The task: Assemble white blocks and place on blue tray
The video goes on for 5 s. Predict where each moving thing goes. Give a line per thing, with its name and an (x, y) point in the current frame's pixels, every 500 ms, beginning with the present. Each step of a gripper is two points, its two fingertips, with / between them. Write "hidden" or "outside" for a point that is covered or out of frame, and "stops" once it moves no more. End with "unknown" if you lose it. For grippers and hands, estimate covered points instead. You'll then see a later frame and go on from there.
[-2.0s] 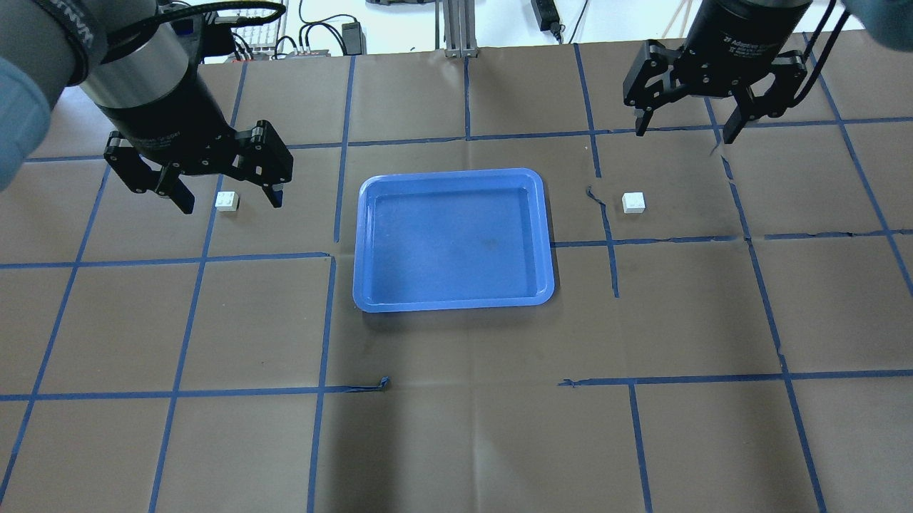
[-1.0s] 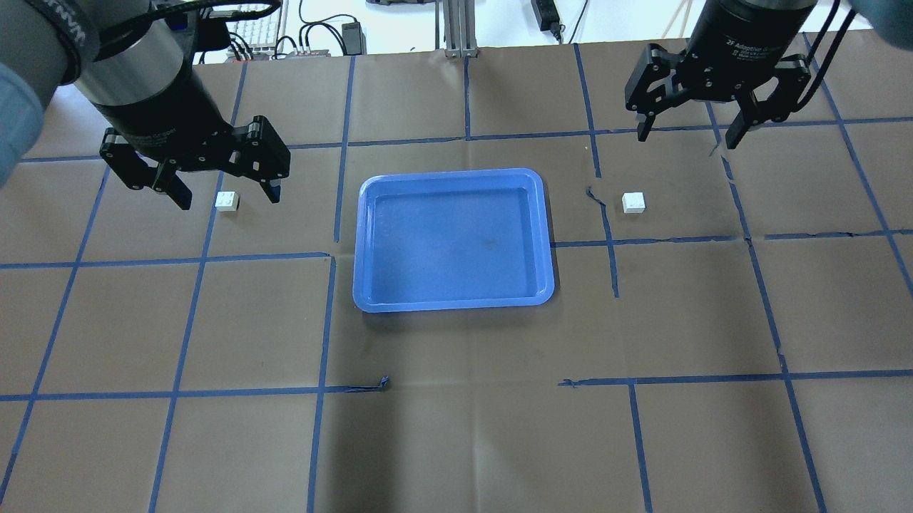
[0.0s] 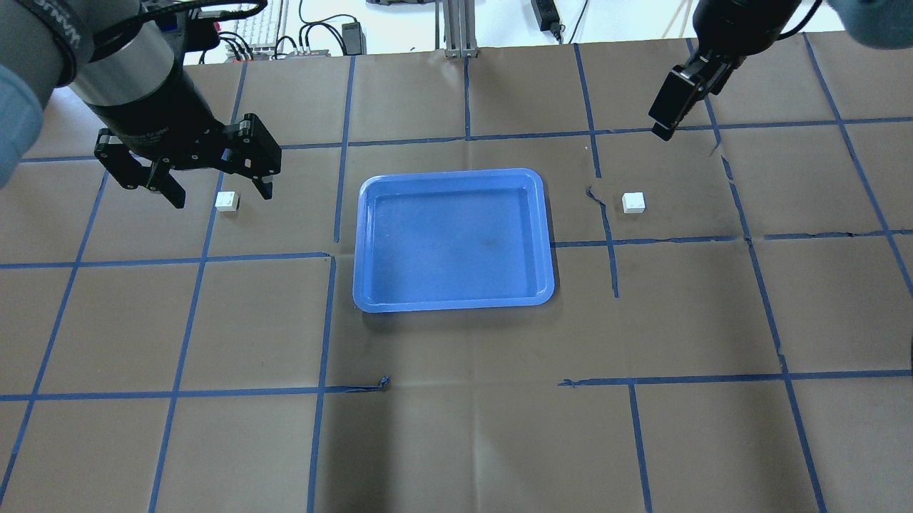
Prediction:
white block: (227, 201) (227, 201) (227, 201) (227, 201) (227, 201) (227, 201) (231, 186) (295, 181) hidden hidden hidden
white block: (633, 202) (633, 202) (633, 202) (633, 202) (633, 202) (633, 202) (633, 202) (634, 202) (635, 201) (647, 176) (650, 176)
robot's left gripper: (189, 201)/(267, 191) (184, 198)/(257, 188) (169, 175)/(228, 167) (176, 173)/(226, 170) (200, 190)/(243, 189) (212, 200)/(244, 199) (226, 186)/(242, 190) (328, 178)/(339, 191) (421, 202)/(425, 219) (438, 230)/(438, 247) (439, 234)/(439, 251)
robot's right gripper: (663, 134)/(709, 93) (705, 128)/(711, 74) (721, 126)/(705, 75) (696, 162)/(682, 115) (666, 190)/(656, 146) (649, 209)/(641, 167) (644, 223)/(636, 182) (642, 224)/(635, 189) (639, 210)/(636, 193) (650, 184)/(647, 167) (656, 183)/(653, 165)

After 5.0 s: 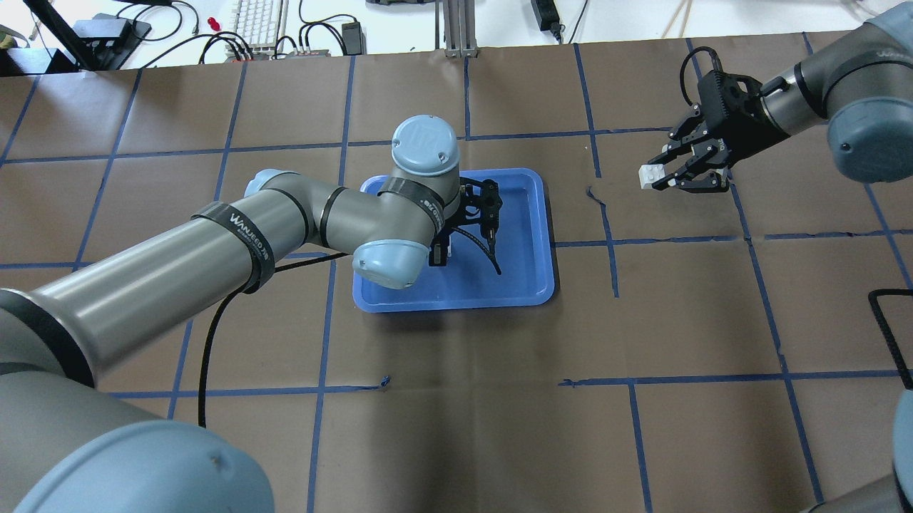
white block: (651, 177) (643, 189) (645, 184) (591, 186) (523, 199) (483, 222) (473, 232) (469, 237) (465, 242) stops
robot's left gripper: (440, 234)/(440, 251) (443, 226)/(443, 258) (430, 189)/(430, 237) (399, 147)/(406, 203) (335, 124)/(372, 177) (251, 126)/(323, 146) (213, 157)/(293, 155) stops
robot's right gripper: (655, 186)/(651, 168) (648, 200)/(645, 181) (648, 194)/(645, 176) (599, 193)/(596, 175) (521, 209)/(519, 191) (483, 232)/(483, 214) (473, 243)/(473, 226) (468, 247)/(469, 230) (465, 251)/(465, 234) stops

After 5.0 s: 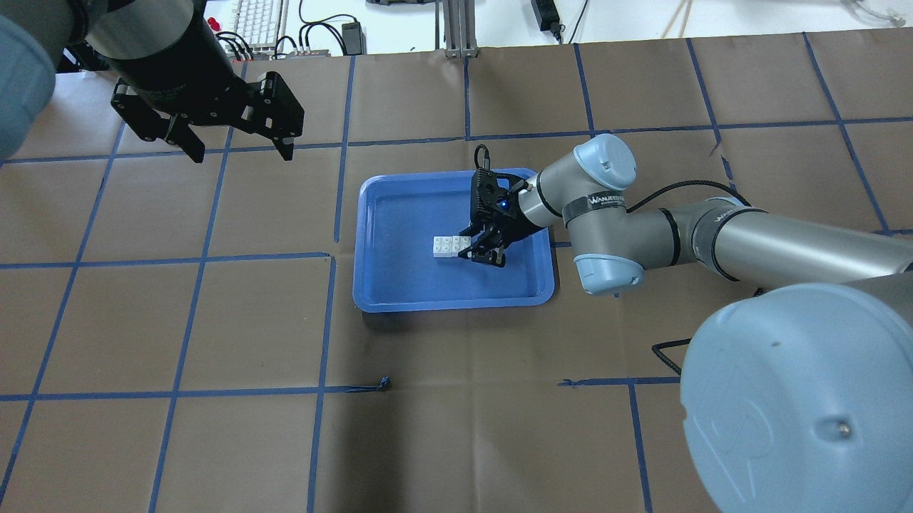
robot's right gripper: (463, 254)/(464, 238) (462, 256)/(462, 239) (461, 256)/(462, 239) (461, 256)/(462, 239) (461, 257)/(462, 240) (461, 259)/(462, 236) (461, 261)/(462, 234) (460, 258)/(462, 230) (461, 250)/(465, 210) (469, 225)/(480, 182) (517, 209)/(545, 170)

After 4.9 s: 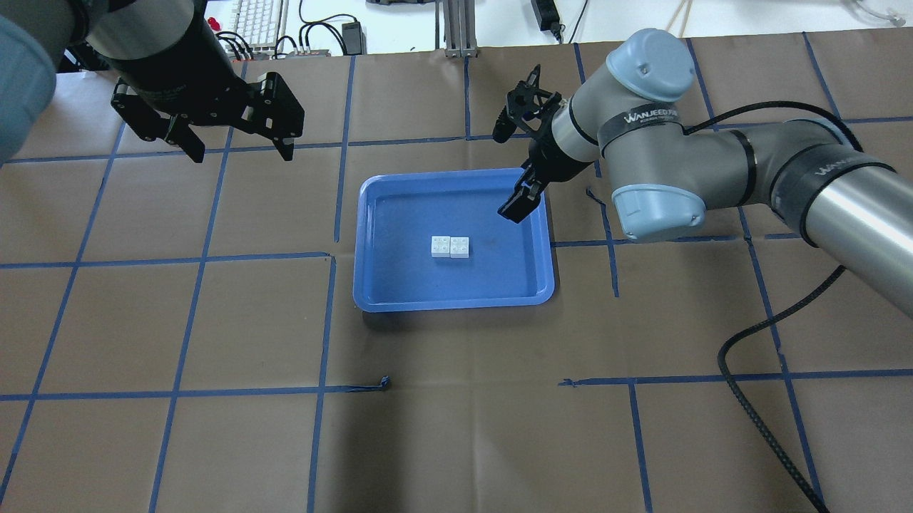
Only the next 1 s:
robot's right gripper: (504, 213)/(527, 172) (553, 193)/(595, 161) (610, 162)/(670, 144)

